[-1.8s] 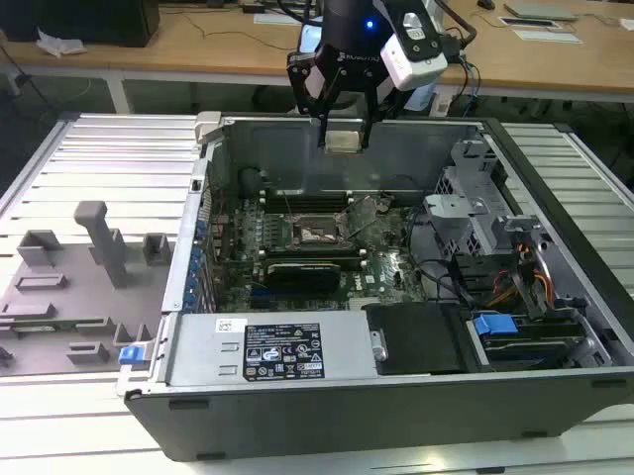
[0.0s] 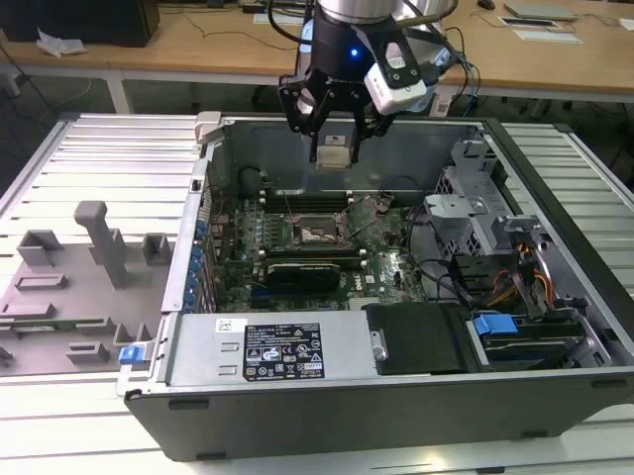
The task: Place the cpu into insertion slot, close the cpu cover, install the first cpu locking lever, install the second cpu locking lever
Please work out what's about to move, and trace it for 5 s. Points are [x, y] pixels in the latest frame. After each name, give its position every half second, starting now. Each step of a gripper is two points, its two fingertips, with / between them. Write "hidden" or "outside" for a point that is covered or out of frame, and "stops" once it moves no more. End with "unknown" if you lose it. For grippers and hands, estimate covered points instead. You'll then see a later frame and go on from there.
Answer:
silver square CPU chip: [333, 157] [333, 161] [333, 165] [333, 169] [333, 173] [333, 174] [333, 175] [334, 177] [334, 179] stops
gripper: [350, 161]/[316, 159] [350, 170]/[317, 166] [351, 175]/[318, 168] [351, 177]/[319, 169] [352, 179]/[321, 169] [352, 181]/[323, 169] [352, 184]/[325, 170] [352, 187]/[327, 171] [352, 189]/[329, 172] [351, 192]/[332, 173] [350, 195]/[334, 175]

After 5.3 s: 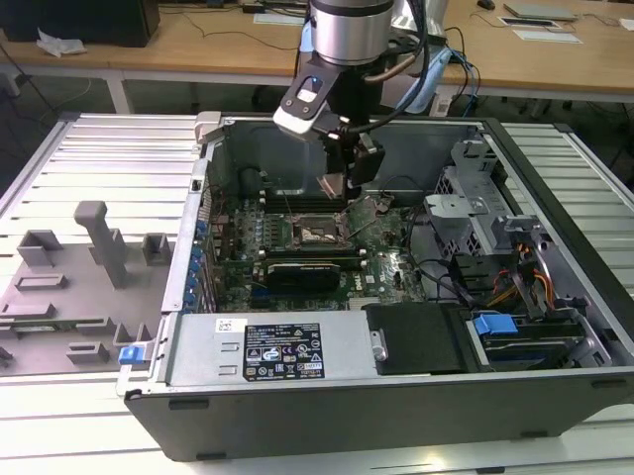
silver square CPU chip: [335, 184] [335, 187] [335, 190] [334, 193] [332, 197] [329, 202] [326, 206] [324, 209] [324, 211] stops
gripper: [349, 197]/[335, 177] [348, 200]/[337, 179] [347, 203]/[339, 181] [345, 207]/[340, 185] [341, 212]/[336, 190] [339, 215]/[334, 194] [335, 221]/[330, 199] [333, 223]/[328, 201] [332, 225]/[327, 204] [331, 227]/[327, 206] [329, 230]/[326, 209]

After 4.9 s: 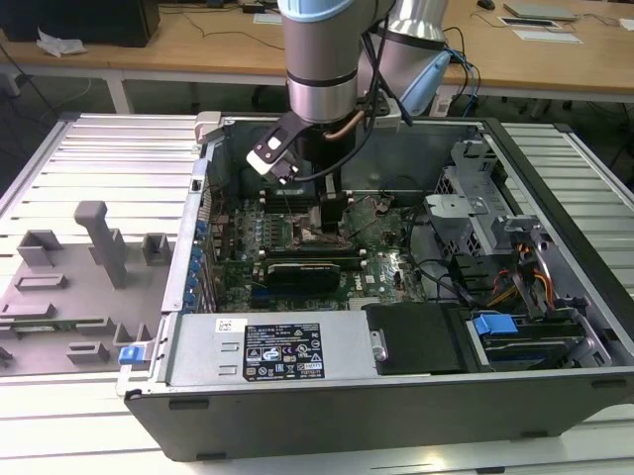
silver square CPU chip: [323, 216] [322, 216] [322, 217] [321, 219] [320, 221] [319, 223] [318, 225] stops
gripper: [330, 230]/[326, 208] [329, 230]/[325, 209] [328, 230]/[325, 210] [326, 231]/[323, 210] [324, 233]/[322, 212] [322, 235]/[320, 214] [320, 238]/[319, 218] stops

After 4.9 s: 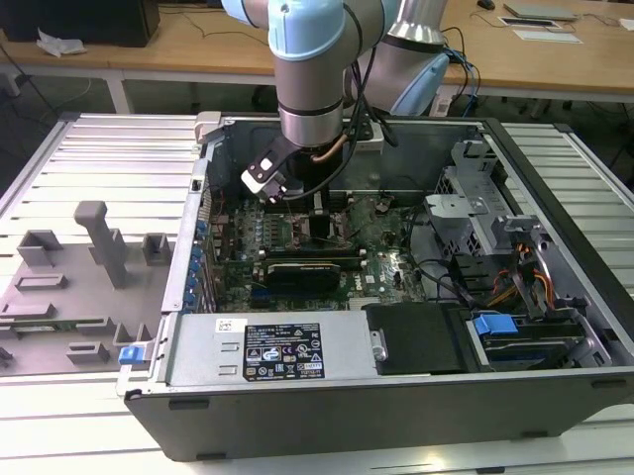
gripper: [320, 242]/[318, 219] [320, 241]/[318, 217] [321, 238]/[318, 214] [321, 234]/[319, 210] [322, 230]/[319, 206] [322, 228]/[319, 204] [321, 224]/[320, 209] [321, 218]/[321, 216] stops

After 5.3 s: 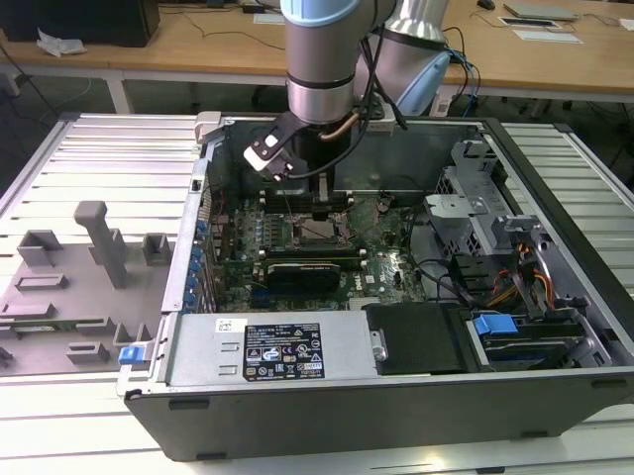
gripper: [320, 218]/[320, 218] [326, 219]/[326, 218] [322, 218]/[322, 218] [323, 216]/[323, 216] [323, 208]/[323, 208] [324, 202]/[324, 201] [324, 201]/[324, 201] [324, 201]/[324, 201] [325, 201]/[325, 200] [340, 201]/[340, 201] [354, 201]/[354, 201]

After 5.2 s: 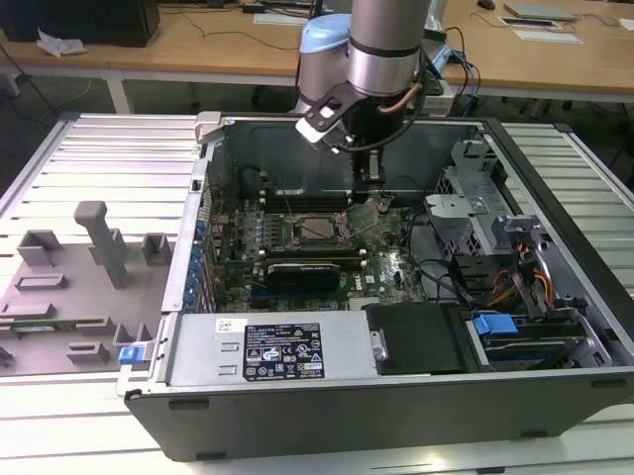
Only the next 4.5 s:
metal CPU socket cover: [364, 213] [364, 213] [364, 213] [364, 213] [364, 213] [364, 213] [363, 213] [347, 218] [317, 230] [317, 230]
gripper: [359, 201]/[359, 201] [381, 201]/[381, 201] [385, 201]/[385, 201] [390, 204]/[390, 204] [389, 208]/[389, 208] [389, 210]/[388, 210] [387, 214]/[387, 214] [386, 215]/[386, 214] [379, 214]/[379, 214] [379, 214]/[379, 214]

